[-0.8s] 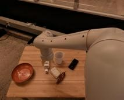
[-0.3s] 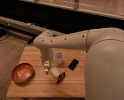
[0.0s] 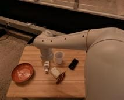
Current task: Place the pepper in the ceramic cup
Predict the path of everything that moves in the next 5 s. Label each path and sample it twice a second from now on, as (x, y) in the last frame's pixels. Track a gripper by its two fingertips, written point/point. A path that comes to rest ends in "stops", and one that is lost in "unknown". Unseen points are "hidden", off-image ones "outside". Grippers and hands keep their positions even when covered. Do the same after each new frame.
robot's right gripper: (43, 66)/(55, 65) (43, 66)/(55, 65) (43, 66)/(55, 65) (44, 66)/(55, 65) (49, 69)/(60, 68) (51, 73)/(63, 72) (53, 76)/(65, 76) (56, 77)/(67, 78) (57, 78)/(67, 79) (57, 79)/(68, 80) (59, 78)/(67, 79)

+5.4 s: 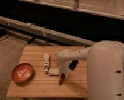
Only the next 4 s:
dark red pepper: (62, 79) (63, 75) (64, 66) (63, 58) (61, 53) (60, 52) (60, 52) (60, 55) (59, 57)
robot's right gripper: (63, 78)/(64, 79) (64, 76)/(65, 76) (65, 66)/(66, 66) (64, 57)/(65, 57) (62, 52)/(63, 52) (60, 53)/(64, 52) (56, 52)/(66, 51) (54, 52)/(66, 51) (56, 51)/(68, 51)

